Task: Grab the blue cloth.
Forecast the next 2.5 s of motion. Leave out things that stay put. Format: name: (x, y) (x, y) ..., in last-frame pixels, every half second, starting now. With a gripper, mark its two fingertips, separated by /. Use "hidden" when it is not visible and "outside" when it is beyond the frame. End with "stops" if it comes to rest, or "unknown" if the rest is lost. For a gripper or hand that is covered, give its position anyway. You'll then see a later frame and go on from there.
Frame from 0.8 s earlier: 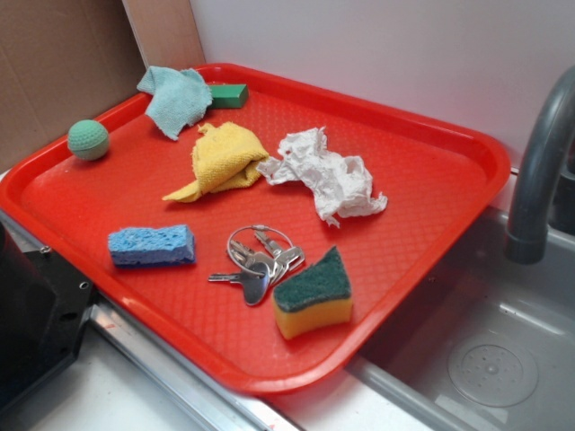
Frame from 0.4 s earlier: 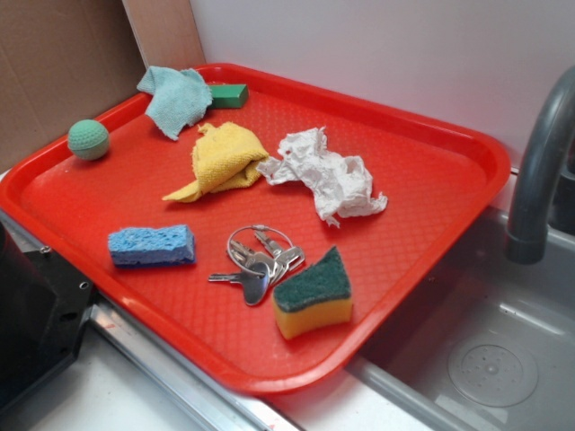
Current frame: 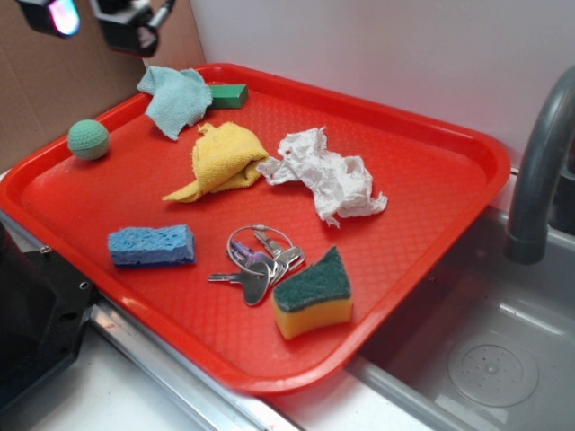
light blue cloth: (176, 100) (175, 100) (180, 97) (181, 83) (143, 35) (114, 16)
robot's right gripper: (66, 46)/(130, 59) (115, 100)/(173, 92) (155, 115)/(207, 111) (181, 111)/(208, 109) (155, 55)/(171, 53) (135, 40)/(153, 40)

